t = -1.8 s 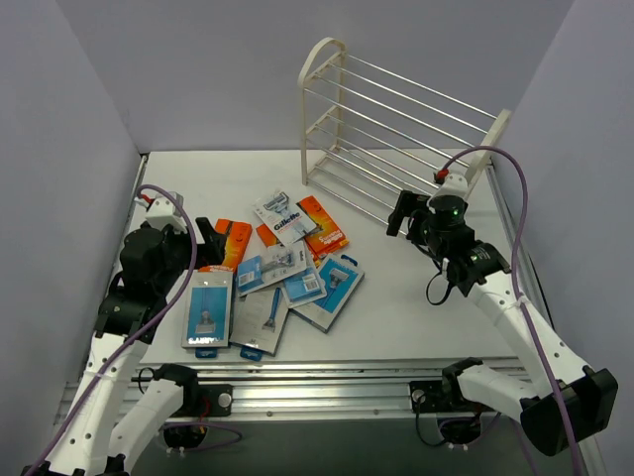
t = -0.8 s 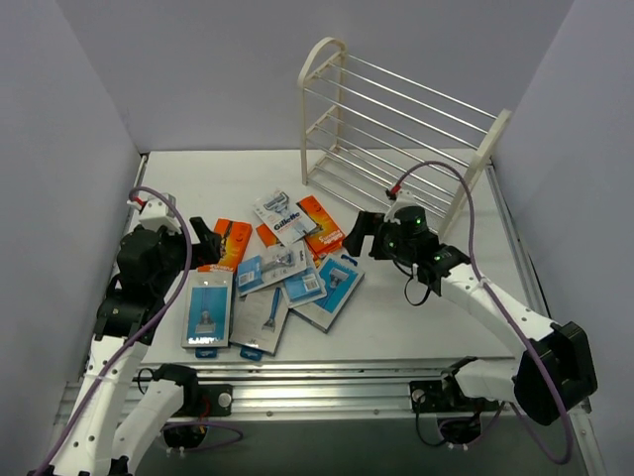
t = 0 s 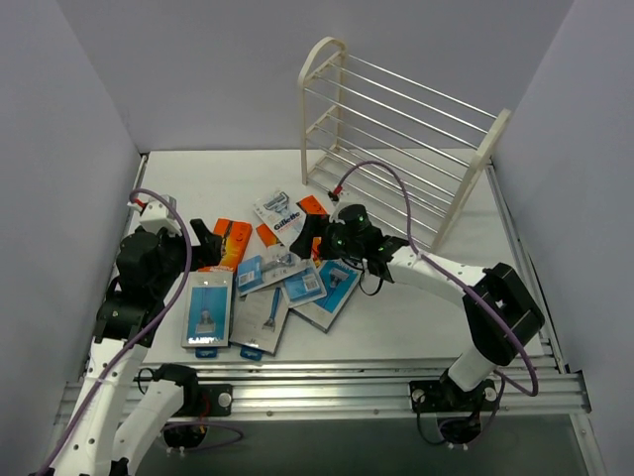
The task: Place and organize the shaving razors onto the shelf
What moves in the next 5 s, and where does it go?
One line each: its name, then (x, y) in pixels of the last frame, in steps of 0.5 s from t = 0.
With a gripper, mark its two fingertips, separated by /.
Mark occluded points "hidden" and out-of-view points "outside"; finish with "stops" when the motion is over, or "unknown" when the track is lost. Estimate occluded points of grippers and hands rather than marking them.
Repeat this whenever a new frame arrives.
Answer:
blue razor blister pack: (272, 268) (272, 268) (269, 268) (264, 269) (259, 267) (267, 259) (285, 256) (289, 264) (289, 269) (287, 273) (286, 278)
robot's left gripper: (186, 240)/(221, 237) (187, 240)/(222, 237) (188, 240)/(222, 237) (188, 240)/(223, 238) (188, 240)/(223, 238) (194, 238)/(230, 241) (227, 219)/(255, 233) (266, 240)/(279, 255) (283, 251)/(294, 266) (288, 257)/(297, 273) (288, 267)/(294, 278)
robot's right gripper: (292, 248)/(316, 248) (287, 253)/(306, 254) (286, 257)/(298, 258) (288, 262)/(289, 262) (285, 259)/(285, 259) (285, 238)/(285, 238) (310, 249)/(310, 249) (317, 248)/(317, 248) (316, 254)/(316, 254) stops

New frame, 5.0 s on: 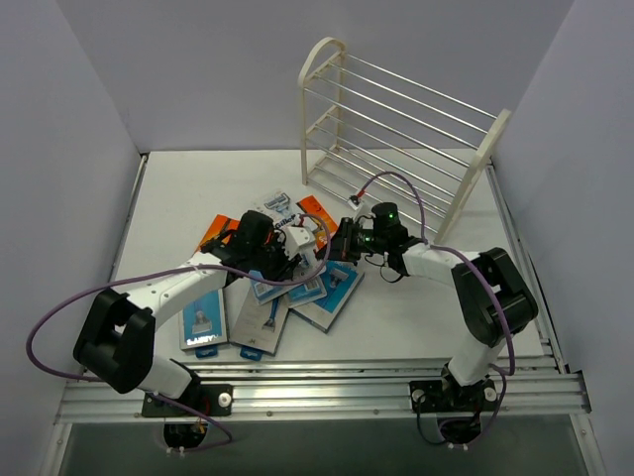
blue razor blister pack: (286, 278) (286, 279) (284, 280) (280, 276) (278, 221) (284, 174) (295, 147) (299, 150) (299, 155) (296, 157) (290, 155)
robot's left gripper: (288, 267)/(293, 277) (288, 268)/(291, 273) (287, 269)/(290, 274) (281, 267)/(284, 272) (276, 231)/(281, 235) (283, 141)/(288, 145) (293, 139)/(299, 141) (298, 147)/(304, 149) (302, 158)/(307, 159) (292, 151)/(298, 152) (289, 151)/(295, 153)
robot's right gripper: (316, 257)/(316, 257) (317, 257)/(317, 257) (317, 258)/(318, 259) (324, 257)/(331, 258) (331, 253)/(341, 254) (331, 269)/(341, 268) (322, 255)/(334, 253) (303, 210)/(314, 206) (293, 200)/(305, 197) stops

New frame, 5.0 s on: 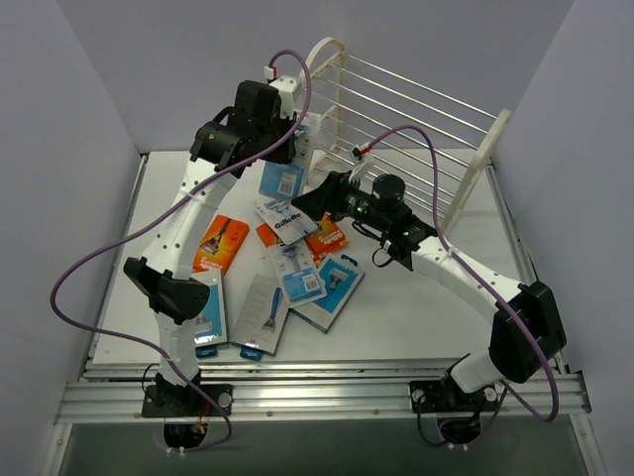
blue razor blister pack: (290, 155) (298, 158) (302, 158) (302, 157) (303, 156) (303, 134) (336, 59) (350, 44) (358, 43) (357, 51) (354, 51)
robot's left gripper: (289, 151)/(295, 153) (295, 155)/(301, 156) (300, 156)/(306, 157) (300, 155)/(306, 156) (291, 148)/(313, 152) (233, 136)/(266, 137) (217, 203)/(248, 205) (223, 219)/(252, 223) (230, 220)/(259, 226) stops
robot's right gripper: (293, 201)/(304, 199) (293, 201)/(302, 200) (295, 200)/(300, 200) (296, 198)/(299, 198) (296, 198)/(299, 198) (295, 179)/(299, 179) (318, 99)/(322, 100) (318, 90)/(321, 92) (337, 71)/(340, 74) (334, 81)/(337, 84) (333, 78)/(335, 81)

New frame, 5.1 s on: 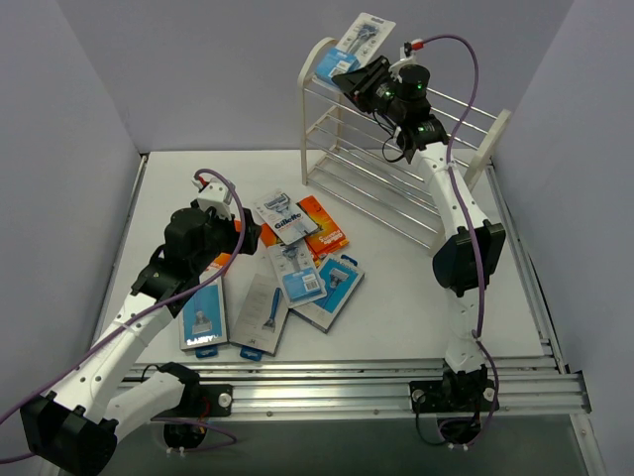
blue razor blister pack: (354, 52) (349, 59) (344, 66) (343, 69) (342, 71) (341, 75) (343, 77) (344, 79) (347, 78) (353, 80) (356, 82)
cream wire shelf: (394, 146) (394, 146) (394, 146) (394, 146) (394, 146) (394, 146) (396, 145) (397, 143) (400, 141) (405, 137) (407, 136)
robot's right gripper: (333, 78)/(335, 81) (330, 75)/(335, 83) (328, 73)/(335, 85) (327, 70)/(335, 85) (324, 73)/(332, 88) (322, 81)/(330, 96) (320, 86)/(329, 102) (320, 91)/(331, 107) (319, 92)/(332, 110) (316, 99)/(331, 117) (302, 131)/(319, 147)

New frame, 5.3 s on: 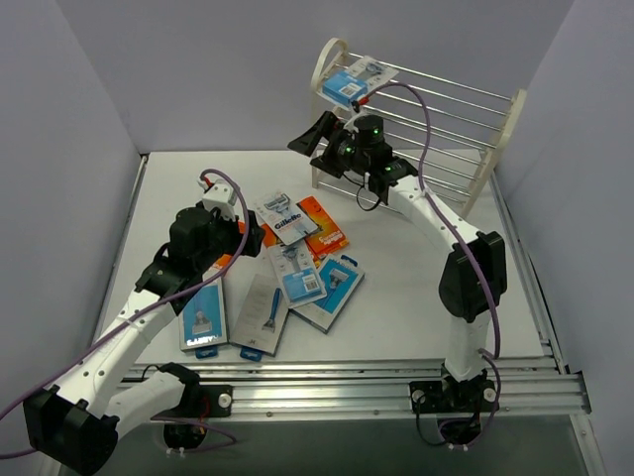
robot's left gripper: (236, 224)/(266, 230) (237, 224)/(266, 231) (243, 226)/(273, 235) (247, 229)/(277, 238) (249, 230)/(280, 240) (250, 230)/(281, 241) (250, 230)/(281, 242) (251, 231)/(282, 243) (251, 232)/(282, 244) (245, 226)/(277, 238) (257, 241)/(287, 248)
robot's right gripper: (290, 144)/(309, 159) (297, 102)/(318, 115) (337, 54)/(362, 70) (339, 66)/(364, 81) (348, 67)/(374, 81) (345, 71)/(372, 84) (337, 75)/(363, 87) (334, 71)/(360, 82) (334, 71)/(360, 82) (347, 76)/(375, 85) (331, 147)/(358, 145)

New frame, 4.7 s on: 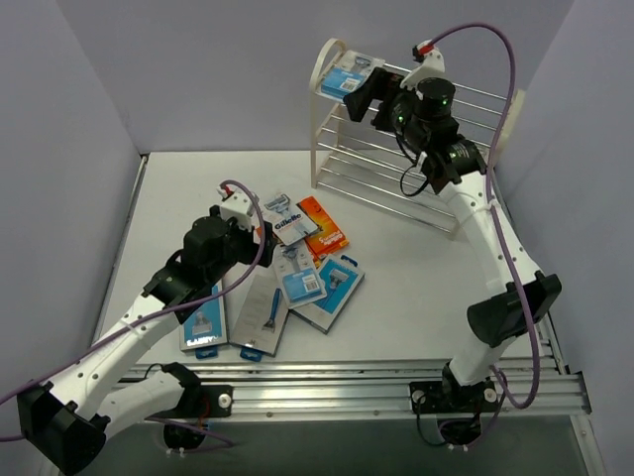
blue razor blister pack: (297, 274) (297, 274) (297, 274) (297, 274) (297, 272) (296, 271) (294, 273) (295, 240) (295, 205) (301, 200) (307, 200)
robot's left gripper: (246, 228)/(278, 239) (273, 246)/(298, 248) (296, 264)/(314, 263) (291, 264)/(307, 261) (289, 266)/(302, 263) (295, 264)/(300, 263) (294, 266)/(298, 265) (289, 252)/(293, 251) (292, 200)/(297, 200) (300, 192)/(305, 192) (305, 193)/(310, 193)
robot's right gripper: (344, 97)/(375, 102) (350, 172)/(376, 170) (368, 219)/(387, 216) (370, 227)/(389, 224) (368, 232)/(387, 228) (369, 231)/(387, 228) (366, 232)/(385, 229) (358, 232)/(375, 230) (341, 232)/(357, 231) (322, 237)/(336, 236) (315, 239)/(331, 238)

